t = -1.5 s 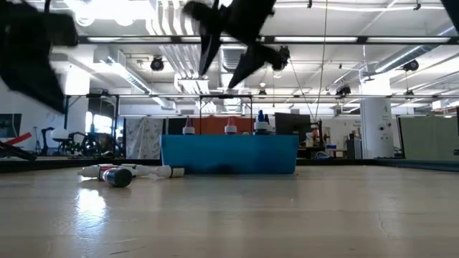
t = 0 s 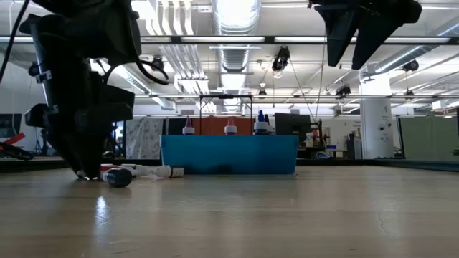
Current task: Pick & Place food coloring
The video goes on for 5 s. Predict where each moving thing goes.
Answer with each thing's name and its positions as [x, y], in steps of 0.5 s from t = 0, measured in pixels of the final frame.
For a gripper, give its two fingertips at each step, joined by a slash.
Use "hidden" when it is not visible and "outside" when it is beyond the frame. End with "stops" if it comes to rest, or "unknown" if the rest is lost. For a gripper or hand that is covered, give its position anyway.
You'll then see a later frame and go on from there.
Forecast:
white-capped food coloring bottle: [94, 171] [108, 144] hidden hidden hidden hidden hidden hidden hidden hidden hidden
dark blue food coloring bottle: [118, 177] [118, 177] [118, 177] [118, 177] [118, 177] [118, 177] [131, 176] [155, 175] [190, 176] [236, 178] [253, 178]
robot's left gripper: [89, 175]/[98, 177] [115, 143]/[117, 143] [194, 94]/[200, 92] [128, 64]/[128, 56] [31, 103]/[11, 94] [6, 95]/outside [44, 70]/[34, 55] [46, 84]/[40, 73] [50, 86]/[45, 75] [54, 84]/[51, 73] [56, 83]/[54, 71]
robot's right gripper: [333, 66]/[353, 69] [319, 50]/[342, 55] [317, 44]/[339, 50] [256, 47]/[275, 70] [147, 89]/[180, 107] [99, 139]/[137, 149] [112, 175]/[143, 177] [128, 177]/[147, 178] [175, 155]/[175, 155] [211, 160]/[220, 161] [279, 149]/[258, 146]

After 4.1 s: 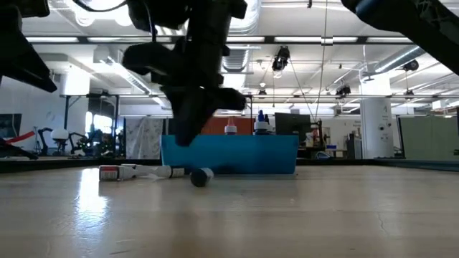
dark blue food coloring bottle: [202, 177] [245, 178] [253, 178] [238, 178] [234, 178] [232, 178] [220, 128] hidden hidden hidden hidden
robot's left gripper: [53, 84]/[49, 74] [54, 84]/[51, 73] [56, 85]/[54, 73] [55, 89]/[55, 77] [55, 90]/[57, 77] [55, 92]/[58, 79] [56, 92]/[58, 79] [61, 89]/[64, 77] [97, 120]/[100, 112] [126, 137]/[132, 130] [129, 166]/[131, 167]
robot's right gripper: [181, 147]/[183, 147] [233, 145]/[226, 144] [281, 155]/[258, 151] [264, 175]/[234, 166] [250, 180]/[228, 173] [247, 181]/[236, 178] [230, 155]/[227, 153] [217, 103]/[224, 106] [235, 86]/[248, 93] [268, 92]/[280, 98] [270, 95]/[283, 100]

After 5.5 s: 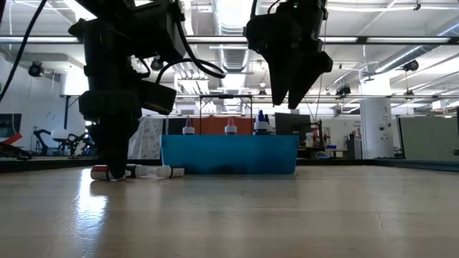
black food coloring bottle: [138, 171] [138, 171] [138, 171] [138, 171] [138, 171] [138, 171] [138, 171] [135, 140] [200, 127] hidden hidden
robot's left gripper: [123, 175]/[123, 177] [127, 148]/[126, 148] [212, 94]/[214, 94] [174, 102]/[172, 101] [158, 141]/[153, 144] [151, 159]/[145, 164] [148, 172]/[144, 175] [145, 150]/[143, 150] [206, 115]/[208, 115] [172, 79]/[171, 77] [113, 73]/[115, 65]
robot's right gripper: [277, 105]/[291, 108] [261, 100]/[277, 104] [298, 63]/[313, 67] [293, 71]/[297, 81] [291, 92]/[294, 100] [296, 107]/[301, 113] [296, 109]/[300, 116] [295, 109]/[300, 114] [280, 99]/[287, 106] [215, 88]/[220, 100] [169, 137]/[167, 132]

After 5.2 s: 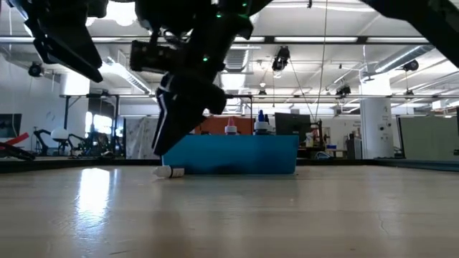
white bottle with dark band: [169, 172] [170, 172] [172, 172] [162, 163] hidden hidden hidden hidden hidden hidden hidden
robot's left gripper: [102, 76]/[104, 66] [100, 77]/[101, 68] [101, 77]/[102, 69] [101, 77]/[103, 68] [103, 76]/[105, 67] [115, 61]/[114, 47] [134, 33]/[129, 14] [115, 31]/[110, 14] [112, 62]/[108, 46] [115, 86]/[115, 70] [118, 73]/[116, 56]
robot's right gripper: [159, 151]/[157, 146] [169, 178]/[165, 169] [167, 178]/[164, 173] [152, 146]/[153, 146] [196, 103]/[201, 104] [218, 65]/[225, 69] [309, 55]/[316, 62] [351, 60]/[356, 69] [346, 23]/[341, 35] [355, 87]/[350, 95] [362, 75]/[356, 84]

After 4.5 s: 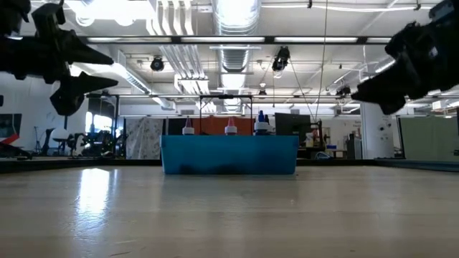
robot's left gripper: [115, 86]/[115, 70] [118, 73]/[116, 56] [121, 77]/[120, 62] [121, 81]/[123, 67] [121, 82]/[123, 67] [121, 82]/[123, 67] [121, 82]/[123, 67] [121, 82]/[123, 67] [122, 82]/[123, 68] [121, 84]/[124, 73] [122, 84]/[117, 78]
robot's right gripper: [355, 87]/[350, 95] [362, 75]/[356, 84] [364, 54]/[357, 65] [361, 58]/[356, 67] [360, 59]/[355, 68] [360, 59]/[356, 68] [373, 36]/[364, 42] [377, 50]/[367, 55] [378, 57]/[368, 61] stops

